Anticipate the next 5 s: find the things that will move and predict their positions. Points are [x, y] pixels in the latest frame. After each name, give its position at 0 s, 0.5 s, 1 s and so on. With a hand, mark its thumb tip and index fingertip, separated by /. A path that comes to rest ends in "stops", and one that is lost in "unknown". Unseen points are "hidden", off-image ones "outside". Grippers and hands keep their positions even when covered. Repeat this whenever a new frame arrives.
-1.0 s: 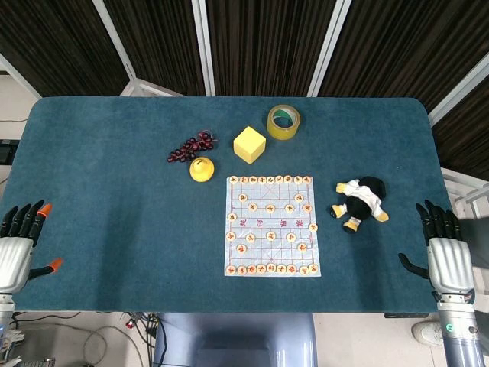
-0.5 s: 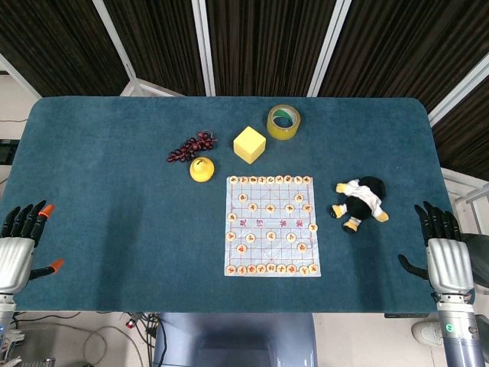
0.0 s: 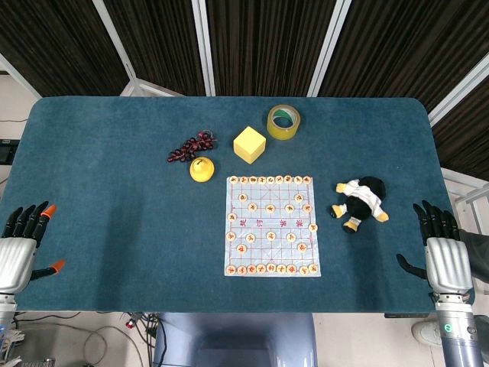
right robot hand: [398, 255]/[414, 205] [373, 228]/[383, 177] [325, 228]/[324, 199] [299, 243]/[297, 216] [292, 244]/[291, 223] [289, 245]/[289, 226] [288, 245]/[290, 229] [288, 245]/[290, 229] [289, 243]/[291, 230] [289, 239]/[290, 227] [290, 234]/[290, 222]

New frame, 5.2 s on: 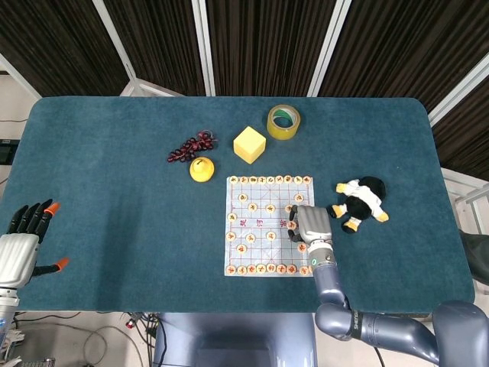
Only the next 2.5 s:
right robot hand: [290, 231]/[291, 219] [288, 234]/[289, 222] [289, 232]/[290, 221] [290, 233]/[291, 222] [289, 231]/[290, 217] [291, 225]/[291, 202]

